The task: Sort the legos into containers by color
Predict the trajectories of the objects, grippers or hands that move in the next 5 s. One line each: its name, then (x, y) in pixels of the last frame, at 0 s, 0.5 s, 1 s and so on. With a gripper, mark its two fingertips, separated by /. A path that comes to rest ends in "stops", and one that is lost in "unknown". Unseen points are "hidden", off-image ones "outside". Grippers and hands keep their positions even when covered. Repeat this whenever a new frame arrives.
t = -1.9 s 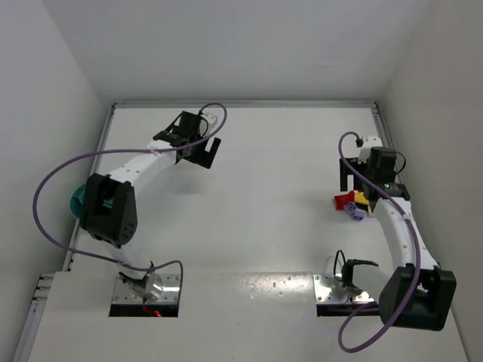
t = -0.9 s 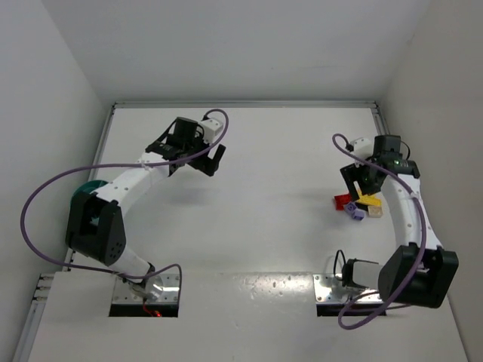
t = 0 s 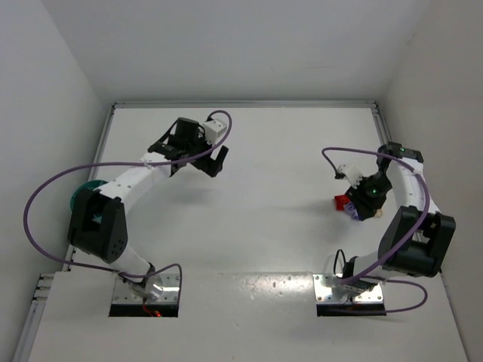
purple lego brick: (358, 214) (358, 214) (358, 214) (358, 216) (357, 217) (341, 185) (293, 157) (259, 148) (248, 150) (244, 152) (243, 155)
robot's left gripper: (203, 154)/(222, 169) (205, 147)/(224, 162) (204, 151)/(223, 165) (204, 150)/(223, 165) (203, 150)/(222, 164) (213, 155)/(230, 169) (231, 146)/(246, 163) (234, 148)/(246, 169) (238, 143)/(249, 164) (238, 145)/(248, 164) (239, 150)/(244, 160)
robot's right gripper: (360, 218)/(364, 212) (357, 222)/(362, 212) (357, 218)/(364, 205) (356, 221)/(363, 208) (358, 220)/(359, 216) (345, 190)/(347, 187) (287, 157)/(289, 157) (259, 147)/(259, 148) (252, 154)/(252, 155) (247, 157)/(247, 158) (246, 158)/(246, 159)

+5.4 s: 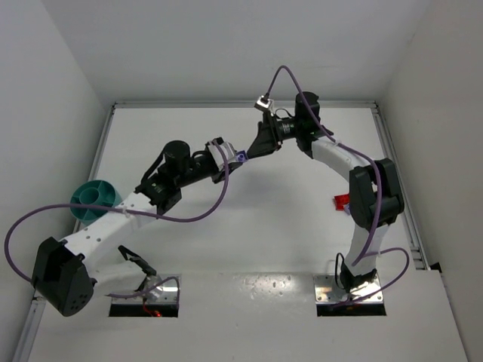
purple lego brick: (241, 157) (197, 150) (144, 161) (117, 190) (104, 211) (97, 212) (94, 208) (99, 209) hidden hidden hidden
robot's left gripper: (238, 154)/(242, 163) (194, 131)/(202, 138) (132, 154)/(141, 159) (112, 195)/(122, 198) (102, 210)/(113, 211) (92, 213)/(103, 211) (88, 209)/(99, 206) (91, 207)/(102, 205) (91, 203)/(107, 199) (133, 153)/(147, 159) (164, 145)/(176, 153)
robot's right gripper: (249, 154)/(246, 158) (259, 140)/(271, 139) (280, 171)/(296, 162) (282, 174)/(297, 165) (282, 175)/(297, 165) (283, 176)/(297, 166) (280, 178)/(294, 167) (280, 179)/(294, 166) (281, 179)/(295, 166) (323, 199)/(340, 187) (342, 214)/(359, 202)

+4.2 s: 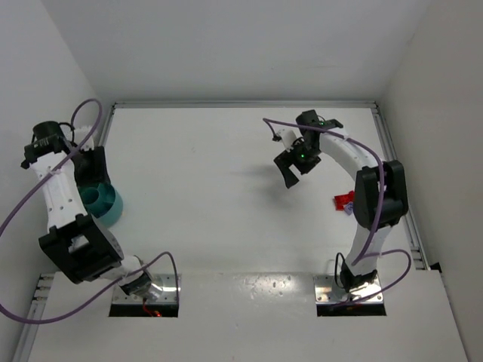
purple lego brick: (350, 207) (350, 207) (350, 207) (350, 207) (350, 207) (350, 207) (335, 190) (297, 163) (267, 153) (262, 156) (263, 161)
robot's left gripper: (94, 184)/(111, 182) (153, 149)/(166, 157) (164, 142)/(177, 150) (164, 142)/(177, 150) (162, 142)/(175, 149) (163, 142)/(177, 149) (166, 147)/(180, 154) (184, 144)/(195, 157) (237, 160)/(241, 180) (247, 158)/(251, 178) (252, 153)/(257, 175)
robot's right gripper: (288, 185)/(302, 173) (336, 203)/(354, 192) (344, 216)/(360, 205) (345, 216)/(360, 206) (345, 214)/(357, 206) (347, 211)/(354, 206) (338, 207)/(343, 204) (298, 163)/(302, 162) (264, 152)/(265, 152) (262, 157)/(263, 157) (262, 162)/(263, 162)

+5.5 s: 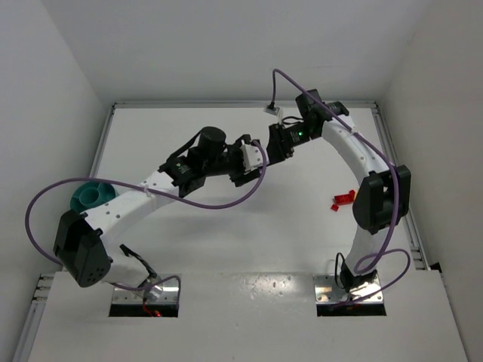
purple lego brick: hidden hidden hidden hidden hidden (105, 195) (100, 207) (97, 213) (97, 209) (102, 212) (102, 213)
robot's left gripper: (256, 154)/(261, 175) (259, 155)/(263, 171) (260, 157)/(263, 169) (239, 159)/(244, 169) (151, 149)/(161, 153) (110, 179)/(121, 180) (97, 205)/(108, 204) (93, 210)/(104, 208) (94, 207)/(104, 205) (87, 206)/(102, 203) (92, 177)/(108, 178)
robot's right gripper: (259, 167)/(261, 166) (256, 163)/(257, 161) (256, 164)/(258, 162) (262, 152)/(268, 147) (270, 151)/(279, 147) (269, 151)/(278, 148) (270, 150)/(278, 146) (271, 151)/(280, 147) (271, 151)/(280, 147) (272, 154)/(281, 149) (283, 169)/(293, 164)

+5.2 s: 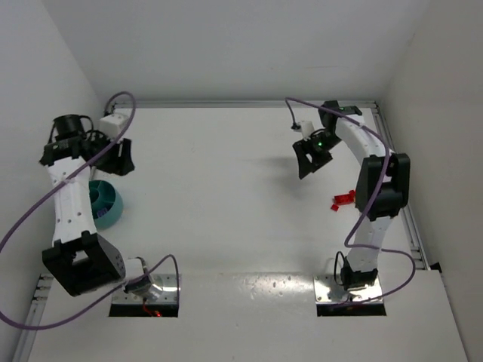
long red lego brick: (343, 199) (343, 199) (343, 199) (343, 199) (343, 199) (343, 199) (334, 190) (301, 159) (253, 148) (236, 153) (232, 155)
robot's left gripper: (121, 163)/(135, 168) (181, 157)/(190, 166) (196, 157)/(204, 168) (200, 159)/(207, 170) (202, 160)/(210, 171) (203, 158)/(211, 168) (200, 155)/(209, 163) (206, 161)/(215, 165) (220, 154)/(229, 154) (224, 148)/(232, 147) (227, 152)/(231, 150)
robot's right gripper: (301, 177)/(311, 172) (339, 182)/(352, 174) (359, 189)/(374, 182) (348, 199)/(351, 186) (349, 205)/(346, 190) (347, 207)/(343, 193) (343, 204)/(342, 198) (301, 165)/(303, 158) (252, 154)/(254, 148) (238, 160)/(239, 154) (232, 159)/(234, 153)

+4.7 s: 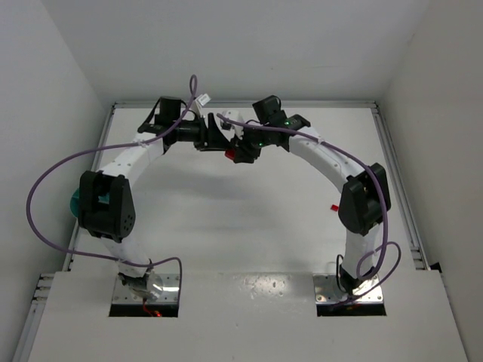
long red lego brick: (232, 155) (231, 155) (229, 154) (167, 141) (137, 160) (110, 181) (95, 194) (102, 192) (108, 193) hidden hidden
robot's left gripper: (226, 149)/(232, 147) (228, 152)/(230, 151) (223, 152)/(226, 152) (165, 140)/(170, 140) (106, 157)/(112, 156) (90, 180)/(98, 179) (90, 192)/(97, 191) (98, 188)/(105, 187) (98, 187)/(108, 185) (104, 170)/(119, 167) (171, 141)/(182, 144)
robot's right gripper: (234, 160)/(236, 153) (233, 158)/(235, 152) (236, 170)/(242, 152) (258, 174)/(268, 157) (270, 174)/(282, 160) (272, 172)/(284, 159) (271, 166)/(283, 153) (271, 166)/(283, 153) (272, 166)/(284, 153) (284, 163)/(298, 153) (333, 187)/(344, 179)

